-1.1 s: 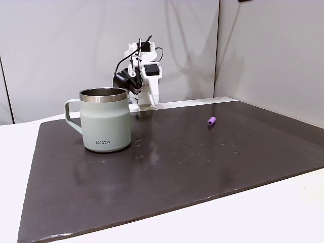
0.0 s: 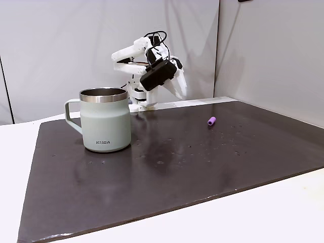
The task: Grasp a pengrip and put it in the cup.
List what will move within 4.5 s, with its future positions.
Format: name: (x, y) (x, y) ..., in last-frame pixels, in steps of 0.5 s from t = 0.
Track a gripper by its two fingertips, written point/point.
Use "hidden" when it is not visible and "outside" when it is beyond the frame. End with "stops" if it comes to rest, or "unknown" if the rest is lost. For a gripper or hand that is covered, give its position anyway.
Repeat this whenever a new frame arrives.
purple pen grip: (212, 121) (212, 121) (212, 121) (212, 121) (212, 121) (212, 121) (211, 117) (192, 98) (153, 67) (117, 52)
white robot gripper: (181, 99)/(184, 99) (193, 95)/(198, 95) (200, 95)/(209, 95) (201, 101)/(217, 103) (202, 109)/(221, 112) (205, 119)/(221, 123) (206, 119)/(215, 121) (187, 100)/(195, 101) (147, 68)/(154, 69) (112, 52)/(116, 52)

